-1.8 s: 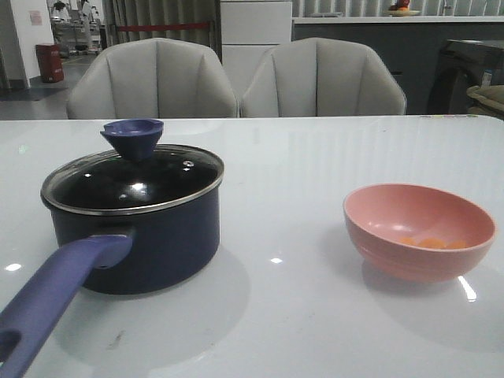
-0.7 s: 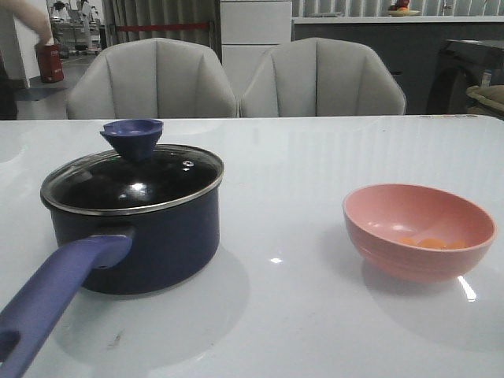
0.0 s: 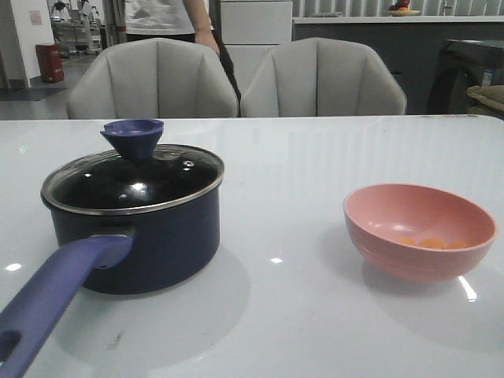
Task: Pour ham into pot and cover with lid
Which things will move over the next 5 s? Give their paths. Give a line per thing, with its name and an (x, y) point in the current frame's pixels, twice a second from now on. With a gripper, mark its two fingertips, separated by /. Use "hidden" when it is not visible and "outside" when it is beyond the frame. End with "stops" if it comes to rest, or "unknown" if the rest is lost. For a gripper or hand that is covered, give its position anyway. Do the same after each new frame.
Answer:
robot's left gripper: outside outside outside outside outside outside/(24, 4) (105, 66)/(173, 55) (144, 92)/(209, 87) (138, 94)/(209, 85) (128, 115)/(200, 106) (123, 150)/(194, 141)

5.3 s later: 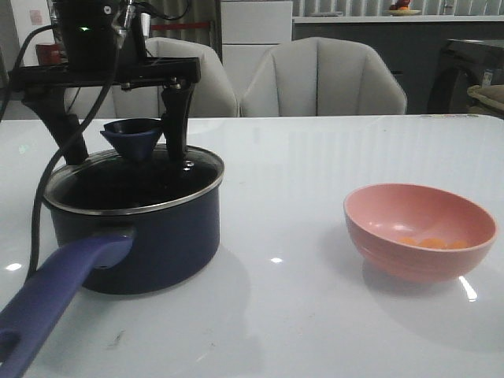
glass lid with blue knob: (132, 172) (134, 172) (134, 172) (134, 172) (140, 169) (155, 154) (135, 130) (76, 85) (17, 140) hidden hidden
robot's left gripper: (122, 153)/(193, 145) (141, 147)/(192, 139) (145, 146)/(192, 138) (146, 144)/(192, 137) (148, 139)/(194, 132) (165, 127)/(208, 118) (142, 90)/(186, 82) (67, 44)/(112, 37) outside outside outside

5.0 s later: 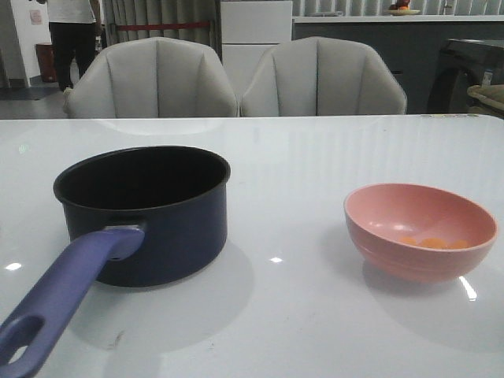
robot's right gripper: outside outside outside outside outside outside outside outside outside outside (492, 223)/outside

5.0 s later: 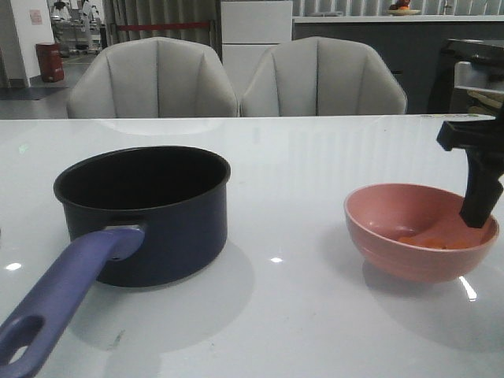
pink bowl: (421, 232) (405, 178) (364, 127) (237, 86) (152, 51) (138, 35) (138, 48) (127, 60) (123, 43) (135, 43) (156, 47)
orange ham slices: (432, 246) (412, 195) (369, 148) (242, 115) (158, 88) (144, 76) (148, 90) (146, 118) (144, 135) (147, 113) hidden
robot's right gripper: (492, 224)/outside (470, 245)/(488, 247) (419, 92)/(435, 92) (271, 47)/(288, 45) (203, 34)/(219, 34) (185, 27)/(201, 27) (193, 14)/(208, 10) (157, 19)/(169, 4) outside outside outside

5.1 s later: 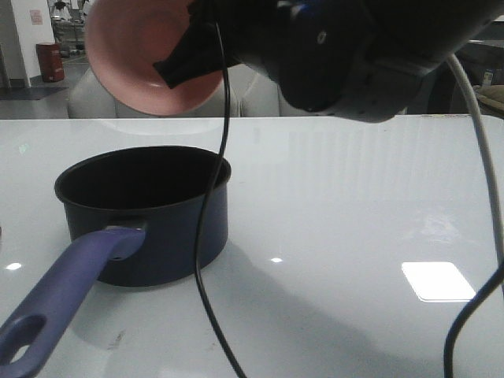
pink bowl: (158, 47) (194, 73) (307, 57) (354, 120) (400, 186) (438, 240) stops
robot's right gripper: (197, 9)/outside (237, 56)/(252, 51) (349, 52)/(364, 51) (449, 106)/(465, 105) (501, 201)/outside (488, 227)/outside outside outside outside stops

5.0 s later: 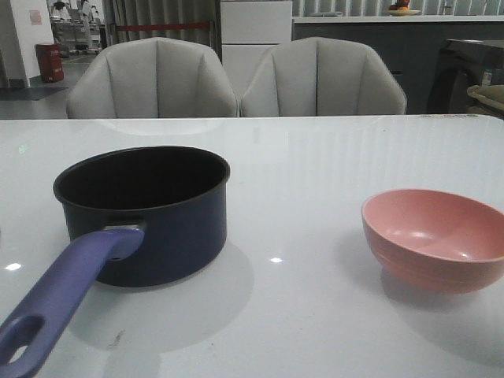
glass lid with blue knob: hidden hidden hidden hidden hidden hidden hidden hidden hidden (47, 134) (87, 132)
robot's left gripper: outside outside outside outside outside outside outside outside outside (28, 81)/(67, 78) (121, 103)/(156, 102)

